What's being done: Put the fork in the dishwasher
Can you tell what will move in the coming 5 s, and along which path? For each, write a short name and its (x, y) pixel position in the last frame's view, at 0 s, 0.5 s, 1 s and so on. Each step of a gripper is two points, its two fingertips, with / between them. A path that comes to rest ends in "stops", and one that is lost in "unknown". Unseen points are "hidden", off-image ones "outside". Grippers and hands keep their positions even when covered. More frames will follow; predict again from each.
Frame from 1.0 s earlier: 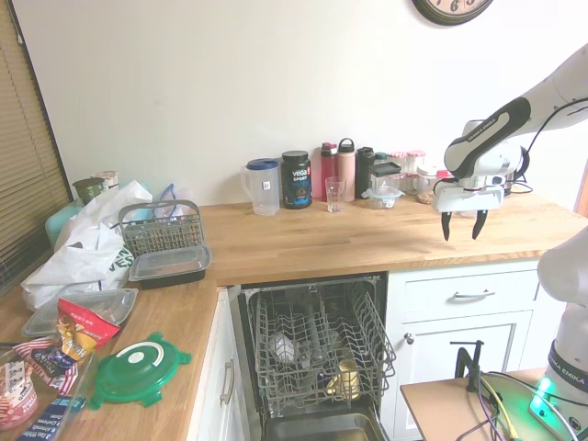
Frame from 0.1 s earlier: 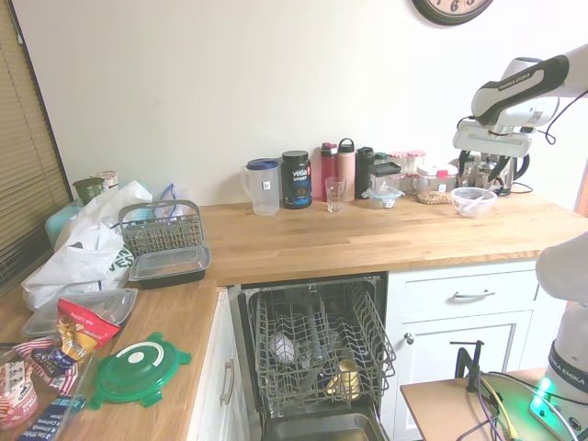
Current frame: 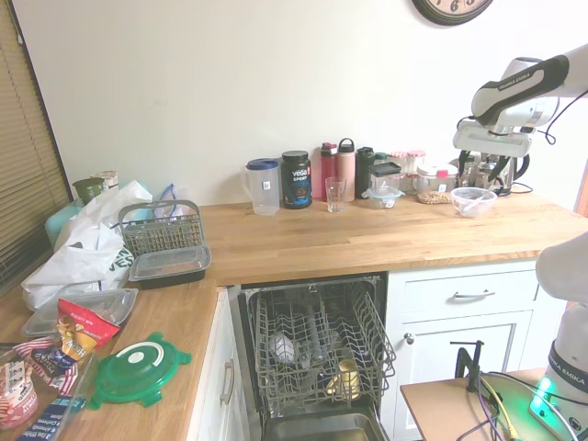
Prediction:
white fork: (474, 203) (474, 203) (474, 203) (474, 203) (474, 203) (474, 203) (474, 203) (473, 201) (469, 196) (448, 201) (427, 205)
gripper: (490, 180)/(463, 176) (496, 184)/(472, 176) (488, 190)/(466, 183) (482, 197)/(461, 191) (485, 205)/(463, 199) (484, 207)/(463, 202) (480, 204)/(467, 201) (475, 204)/(470, 203) (476, 190)/(475, 189) (481, 149)/(480, 149) (435, 152)/(435, 152)

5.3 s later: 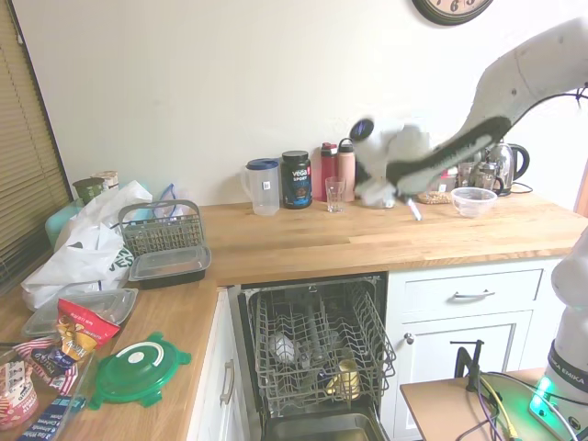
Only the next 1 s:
white fork: (413, 208) (397, 277) (370, 309)
gripper: (409, 194)/(408, 195) (397, 280)/(396, 280) (364, 301)/(363, 301)

